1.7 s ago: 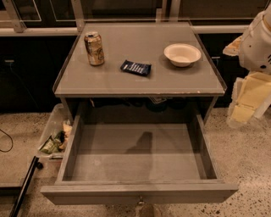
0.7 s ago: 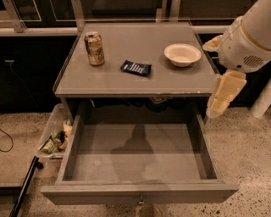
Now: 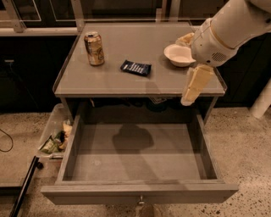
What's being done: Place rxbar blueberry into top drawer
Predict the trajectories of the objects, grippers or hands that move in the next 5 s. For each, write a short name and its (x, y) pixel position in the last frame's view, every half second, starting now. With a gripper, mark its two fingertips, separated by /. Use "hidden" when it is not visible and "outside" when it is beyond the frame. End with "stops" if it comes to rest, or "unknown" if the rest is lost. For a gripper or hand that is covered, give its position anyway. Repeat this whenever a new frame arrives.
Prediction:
robot gripper: (185, 104)/(176, 42) (179, 100)/(172, 40) (172, 96)/(167, 38) (163, 92)/(160, 37) (147, 86)/(149, 36) (136, 82)/(142, 38) (134, 81)/(143, 42) (133, 80)/(144, 45) (134, 81)/(145, 48) (134, 81)/(145, 51) (133, 79)/(142, 55)

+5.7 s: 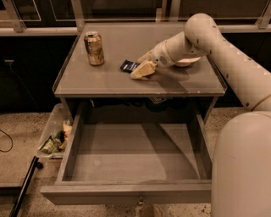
dark blue snack bar: (136, 68) (135, 69) (135, 70) (136, 70) (141, 72) (146, 79) (153, 83) (164, 89) (170, 99) (169, 111) (162, 123)
robot gripper: (132, 76)/(138, 61) (133, 74)/(137, 62) (133, 74)/(136, 63) (134, 74)/(138, 63) (139, 76)/(141, 65) (144, 84)/(146, 71) (152, 90)/(154, 75) (163, 97)/(164, 81) (169, 107)/(171, 91) (168, 119)/(171, 103) (160, 131)/(163, 115)

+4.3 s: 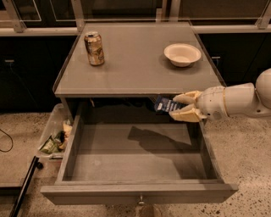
dark blue snack bar: (172, 106) (165, 119) (157, 132) (152, 141) (151, 144) (151, 144) (150, 146) stops
robot gripper: (171, 115)/(174, 99) (163, 127)/(166, 111) (155, 139)/(157, 124) (149, 148)/(151, 133) (149, 151)/(151, 136) (148, 151)/(150, 136) (148, 154)/(150, 136) (150, 161)/(154, 133) (157, 168)/(163, 122) (174, 158)/(179, 106) (191, 147)/(195, 90)

